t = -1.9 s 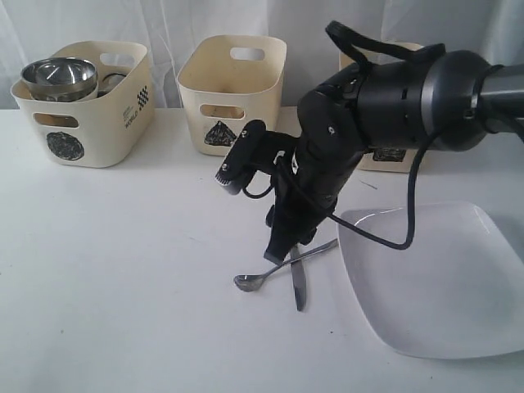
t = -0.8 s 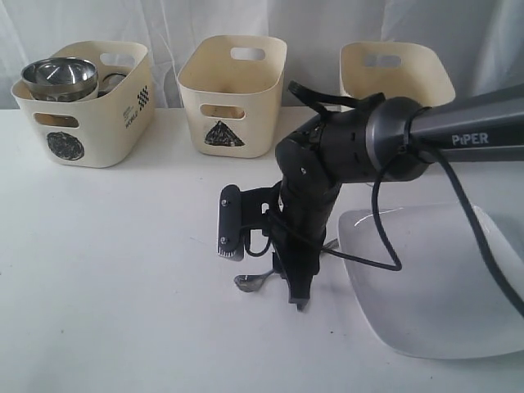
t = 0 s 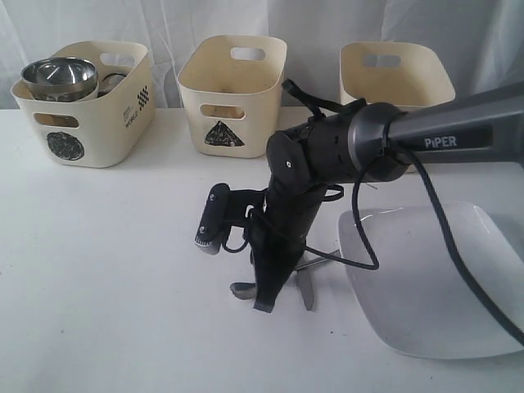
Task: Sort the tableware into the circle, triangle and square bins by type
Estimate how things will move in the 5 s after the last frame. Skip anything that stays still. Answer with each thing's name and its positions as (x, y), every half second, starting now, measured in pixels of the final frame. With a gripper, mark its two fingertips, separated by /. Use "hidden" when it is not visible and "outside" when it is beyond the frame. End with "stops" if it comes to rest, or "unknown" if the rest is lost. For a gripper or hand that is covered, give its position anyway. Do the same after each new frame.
metal spoon: (283, 274) (283, 274) (283, 274) (283, 276) (280, 280) (236, 273) (216, 197) (233, 139) (250, 81) (264, 36) hidden
metal table knife: (300, 259) (300, 259) (300, 259) (300, 259) (299, 258) (290, 251) stops
white square plate: (439, 279) (439, 279) (439, 279) (440, 280) (446, 284) (458, 293) stops
robot's right gripper: (266, 278)/(266, 277) (263, 259)/(266, 251) (278, 280)/(281, 247) (285, 293)/(284, 262) (280, 284)/(280, 279) (213, 282)/(215, 280) (210, 177)/(213, 176) (264, 57)/(267, 58) (268, 14)/(270, 16) (267, 4)/(271, 5) (247, 29)/(264, 34)

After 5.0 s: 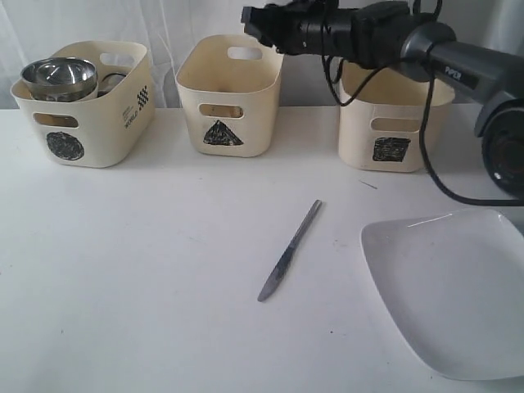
metal table knife: (290, 251) (290, 251) (290, 251) (290, 251) (290, 252) (289, 252) (291, 252) (299, 248) (292, 224) (283, 169) (284, 109)
robot's right gripper: (247, 29)/(264, 34) (297, 164)/(319, 168) (305, 202)/(330, 209) (284, 205)/(308, 211) (294, 217)/(317, 224) (287, 232)/(309, 239) (294, 235)/(301, 237) (287, 228)/(294, 226) (276, 223)/(283, 219) (277, 152)/(283, 149) (280, 81)/(287, 81)

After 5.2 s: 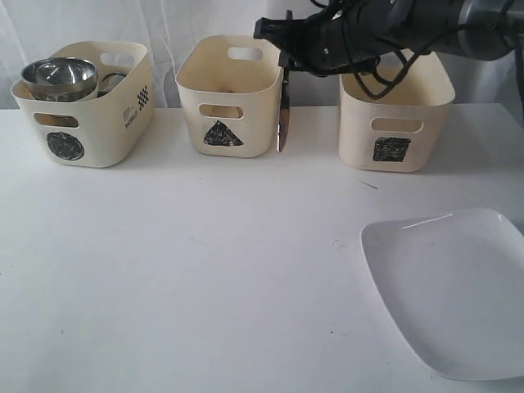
metal table knife: (285, 84) (283, 63) (281, 45) (275, 45) (260, 51) hidden hidden hidden hidden hidden hidden
robot's right gripper: (285, 60)/(292, 62) (309, 45)/(314, 50) (294, 15)/(299, 21) (291, 19)/(295, 24) (264, 27)/(268, 31) (250, 33)/(260, 39) (301, 57)/(312, 58) (388, 176)/(403, 166) (391, 304)/(423, 267) (381, 331)/(411, 295) (391, 345)/(417, 306)

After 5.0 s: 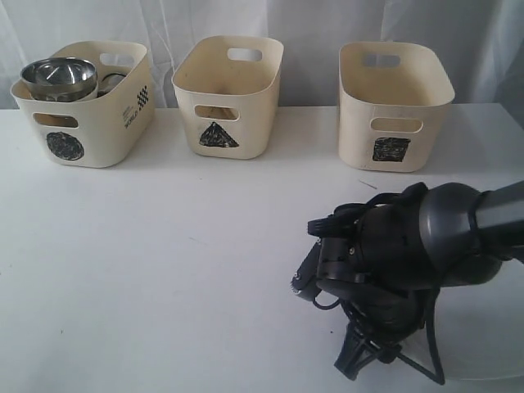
white square plate: (458, 293) (459, 288) (453, 254) (442, 202) (438, 142) (438, 76) (432, 25) (404, 36) (394, 62) (382, 82) (367, 92)
robot's right gripper: (391, 345)/(417, 306) (424, 350)/(436, 329) (403, 320)/(407, 314) (402, 249)/(405, 246) (431, 105)/(436, 102) outside outside outside (363, 3)/(366, 3) (362, 15)/(374, 15) (408, 13)/(411, 13)

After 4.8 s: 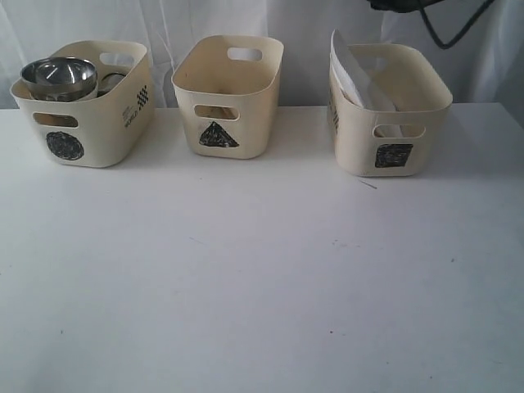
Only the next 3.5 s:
robot's right gripper: outside (457, 32)/(457, 32) outside outside outside stops

